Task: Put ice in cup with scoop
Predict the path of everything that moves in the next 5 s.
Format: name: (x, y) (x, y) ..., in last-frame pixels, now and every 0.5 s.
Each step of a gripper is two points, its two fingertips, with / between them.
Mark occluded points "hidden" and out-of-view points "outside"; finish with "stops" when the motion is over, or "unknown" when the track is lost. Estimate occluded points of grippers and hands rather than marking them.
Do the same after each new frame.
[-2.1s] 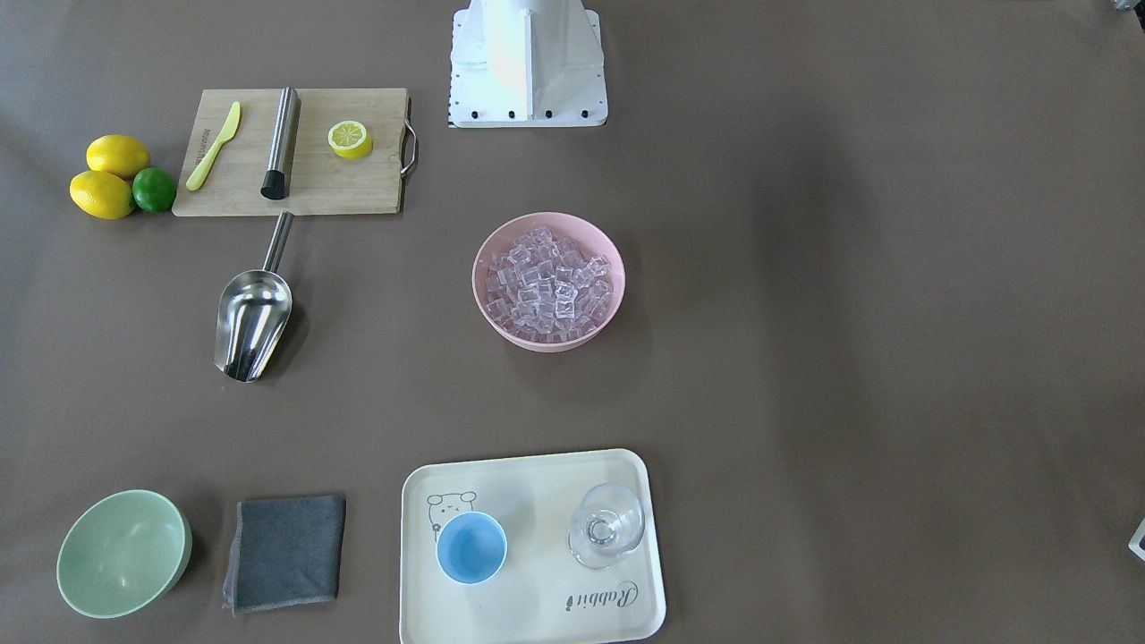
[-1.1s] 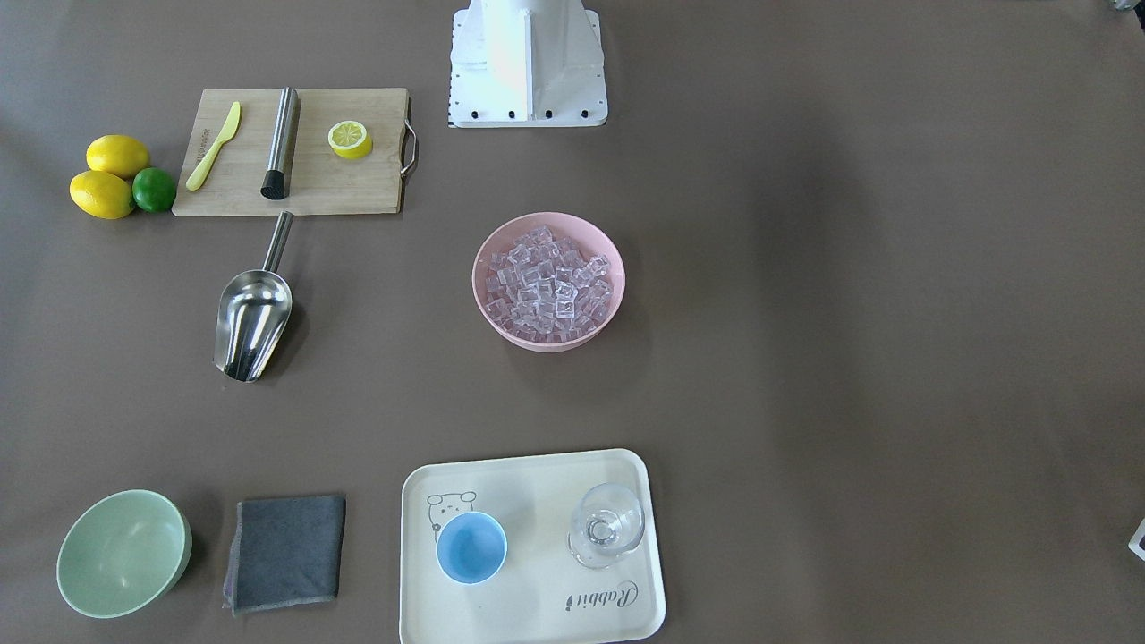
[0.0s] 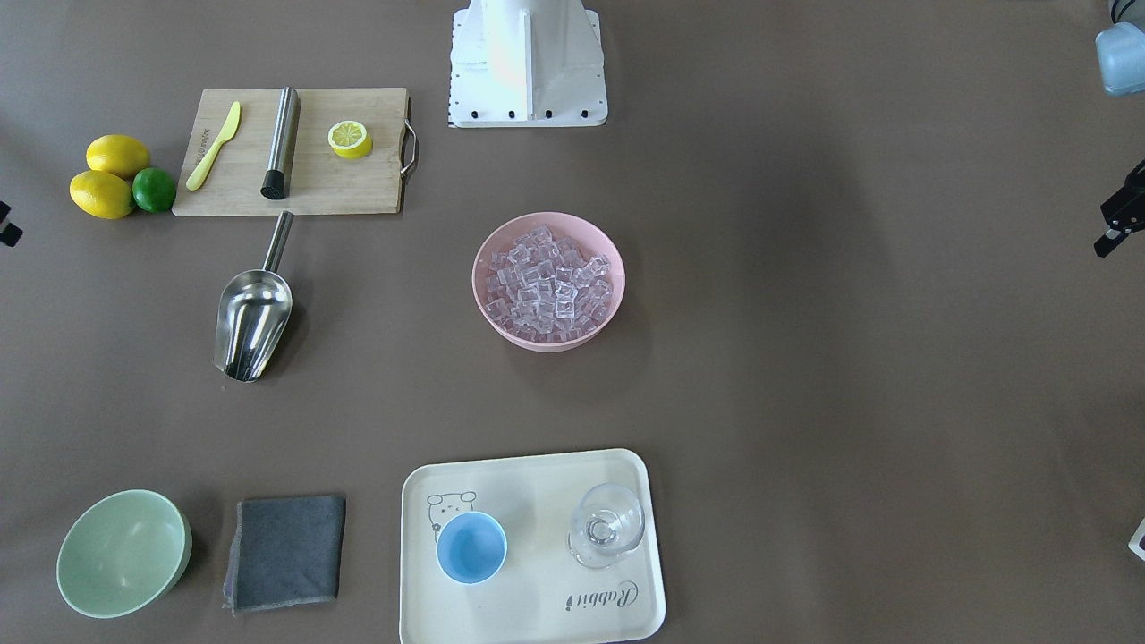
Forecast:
robot's left gripper: outside/(1077, 253) (1080, 305)/(1012, 264) (1033, 338)/(969, 292) (931, 362)/(873, 311) (826, 354)/(784, 297) (757, 339)/(730, 279) (690, 317)/(674, 261) (653, 303)/(639, 249) (641, 308)/(630, 253) stops
robot's right gripper: (78, 240)/(14, 224) (200, 239)/(140, 218) (275, 223)/(217, 206) (285, 237)/(227, 225) (299, 246)/(246, 235) (307, 238)/(256, 229) (313, 226)/(256, 220) (307, 227)/(251, 222) (298, 243)/(248, 237) (312, 236)/(265, 230) (291, 237)/(257, 232)

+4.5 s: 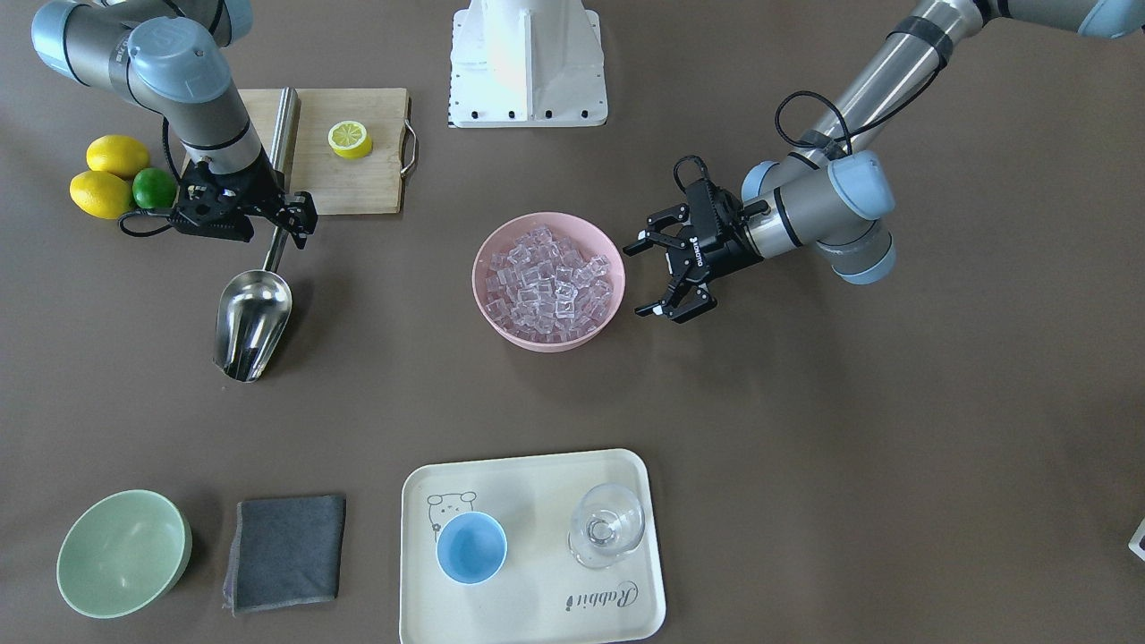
metal ice scoop: (256, 311) (256, 311) (257, 311) (257, 311) (255, 310) (250, 310) (198, 320) (130, 335) (201, 307) (272, 278) (355, 221)
robot's left gripper: (639, 315)/(628, 259) (635, 314)/(623, 259) (627, 311)/(615, 256) (623, 308)/(612, 254) (625, 310)/(613, 255) (626, 311)/(614, 256) (627, 312)/(614, 257) (624, 306)/(612, 251) stops
robot's right gripper: (311, 236)/(265, 229) (290, 238)/(256, 233) (297, 244)/(264, 239) (293, 245)/(264, 240) (286, 244)/(270, 242) (283, 242)/(269, 240) (203, 251)/(185, 252) (124, 259)/(105, 265) (143, 261)/(127, 274) (220, 217)/(210, 232) (261, 169)/(254, 184)

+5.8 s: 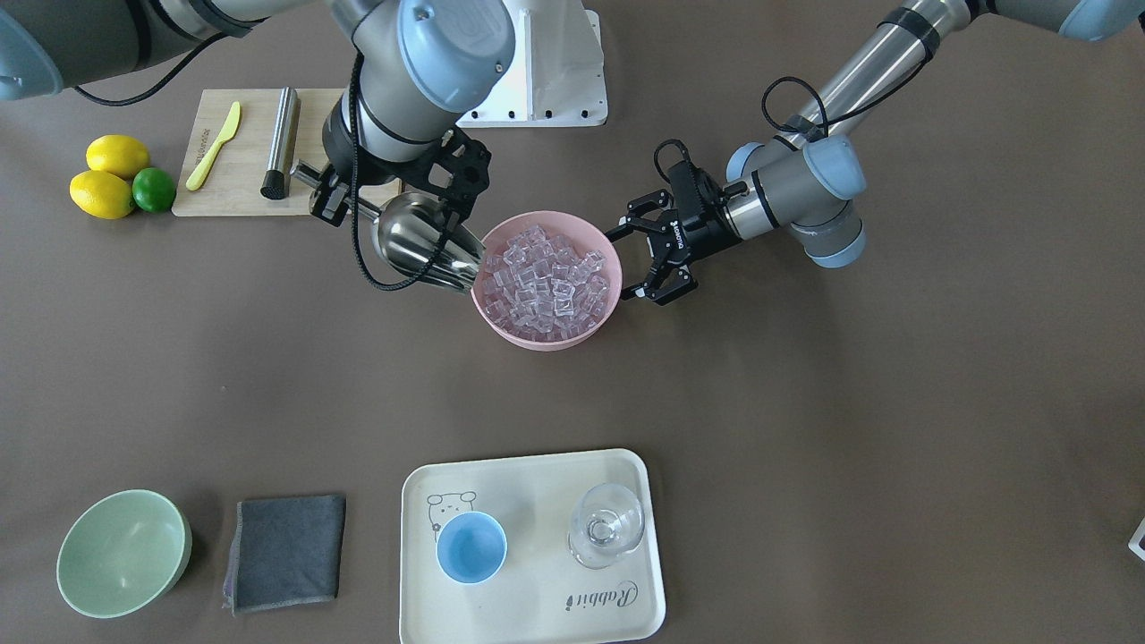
metal ice scoop: (410, 233) (428, 231) (447, 230) (462, 232) (470, 243) (478, 250) (486, 252) (494, 254) (500, 248) stops
robot's right gripper: (346, 189)/(338, 205) (377, 161)/(371, 177) (379, 162)/(372, 177) (393, 172)/(386, 187) (401, 185)/(393, 200) (411, 192)/(404, 206) (420, 196)/(414, 210) (431, 203)/(425, 216) (441, 199)/(435, 213) (436, 196)/(431, 209) (430, 201)/(425, 215)

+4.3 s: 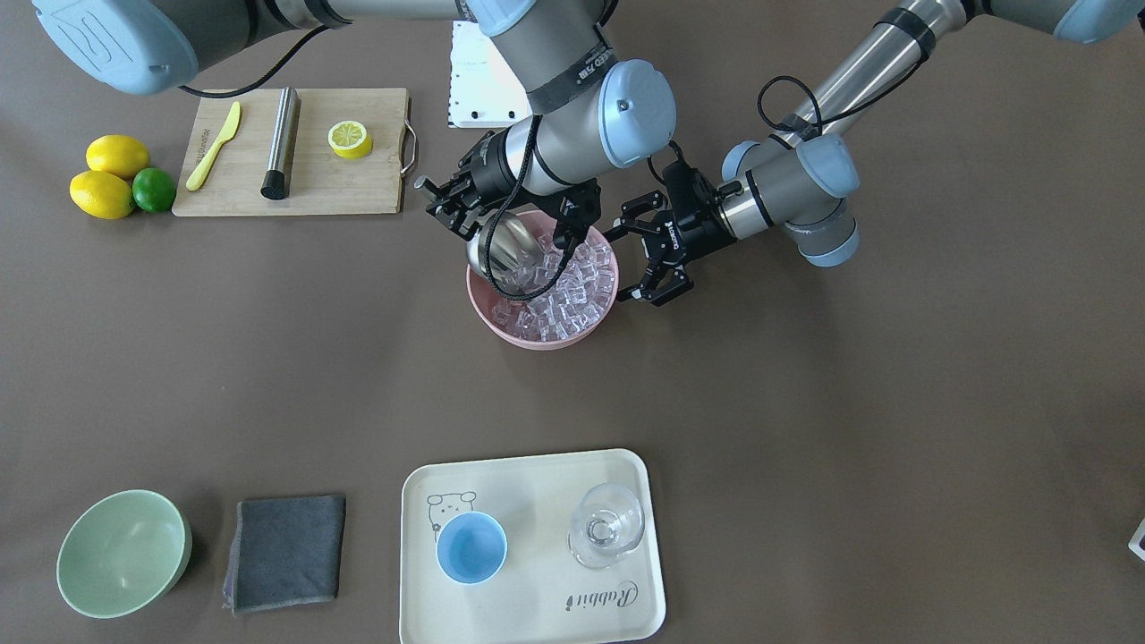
robot's right gripper: (438, 198)/(433, 211) (433, 198)/(428, 211) (433, 207)/(428, 220) (433, 212)/(429, 225) (427, 208)/(423, 221) (429, 215)/(425, 228) (428, 216)/(425, 228) (424, 212)/(420, 224) (429, 221)/(426, 233) stops

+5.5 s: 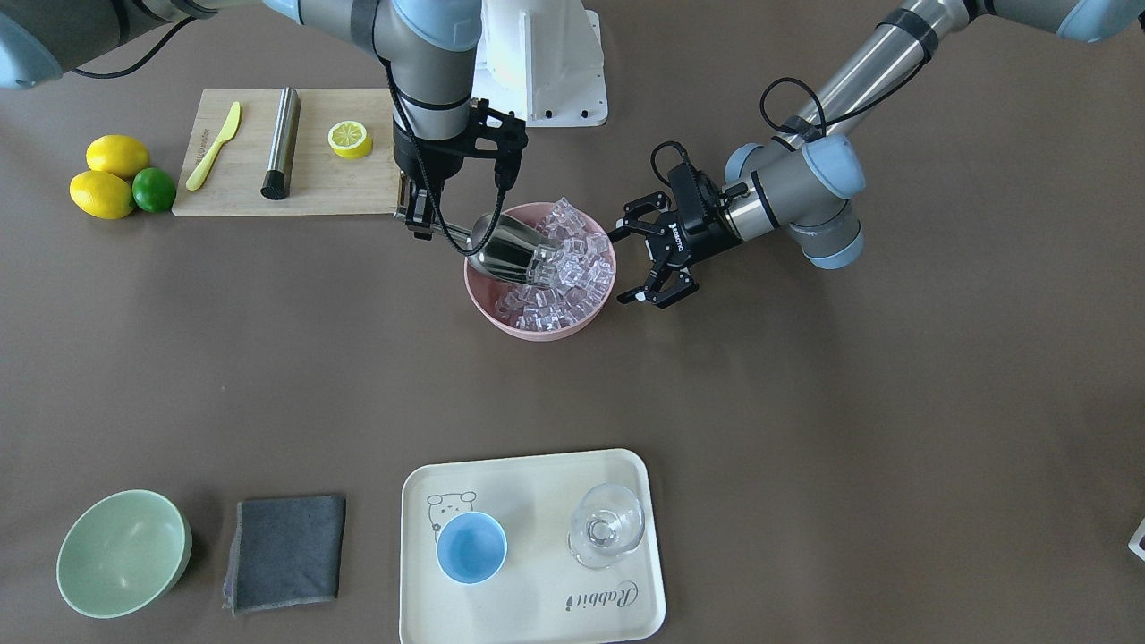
metal ice scoop: (504, 250) (504, 244) (504, 237) (504, 230) (502, 225) (497, 223) (492, 221) (488, 215) (456, 234) (396, 281) (336, 327)
pink bowl of ice: (540, 272) (537, 264) (534, 256) (531, 249) stops
small clump of clear ice cubes: (547, 265) (547, 257) (547, 249) (547, 241) (545, 235) (541, 232) (537, 229) (532, 223) (502, 246) (447, 299) (393, 351)
robot's right gripper: (430, 228)/(427, 240) (436, 223)/(434, 235) (433, 221)/(431, 233) (436, 211)/(435, 223) (433, 205)/(431, 217) (428, 204)/(427, 217) (416, 207)/(414, 220) (408, 205)/(407, 218) (389, 203)/(387, 217) (318, 233)/(313, 249) (248, 272)/(238, 290)

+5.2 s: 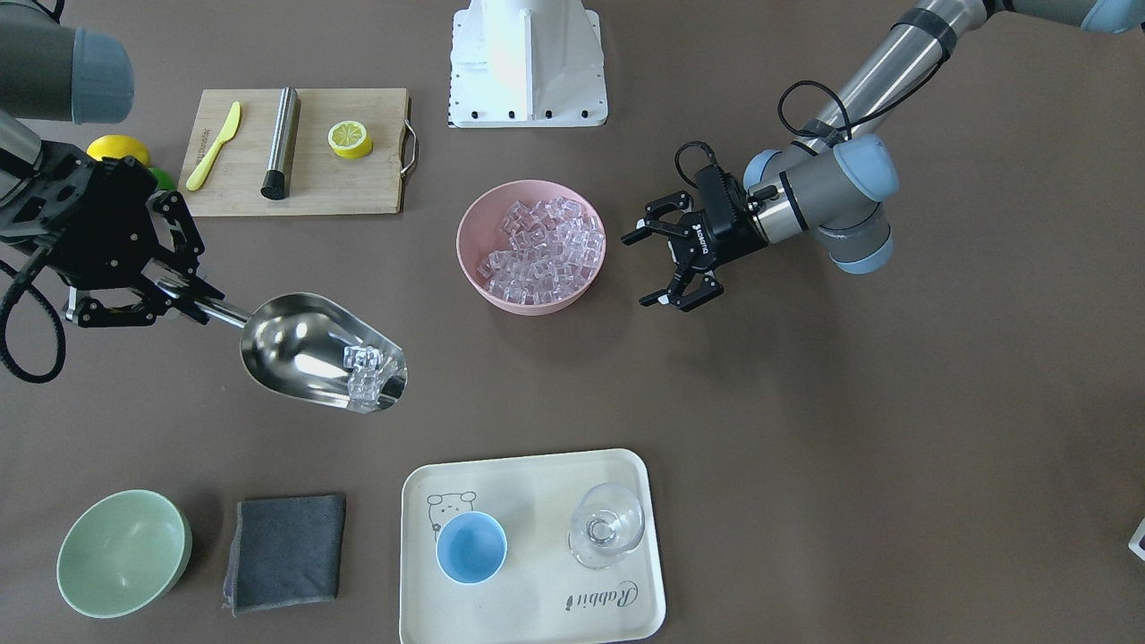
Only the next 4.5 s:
metal ice scoop: (309, 347) (318, 416) (326, 485) (347, 511) (376, 508) (395, 499) (402, 482) (408, 465) (286, 426) (126, 380)
small clump of clear ice cubes: (369, 374) (375, 445) (380, 517) (399, 543) (425, 539) (446, 539) (459, 543) (471, 548) stops
robot's left gripper: (637, 303)/(621, 247) (670, 297)/(651, 240) (733, 308)/(711, 250) (784, 290)/(757, 234) (843, 272)/(805, 223) (925, 284)/(874, 248) (1004, 277)/(946, 265) (1058, 282)/(993, 284) (1046, 280)/(987, 290) (1067, 272)/(1011, 287)
robot's right gripper: (225, 292)/(214, 310) (213, 363)/(199, 381) (240, 427)/(224, 445) (288, 436)/(273, 453) (316, 433)/(301, 449) (314, 419)/(299, 435) (333, 407)/(318, 423) (339, 397)/(325, 413) (283, 332)/(269, 347) (50, 277)/(30, 291)

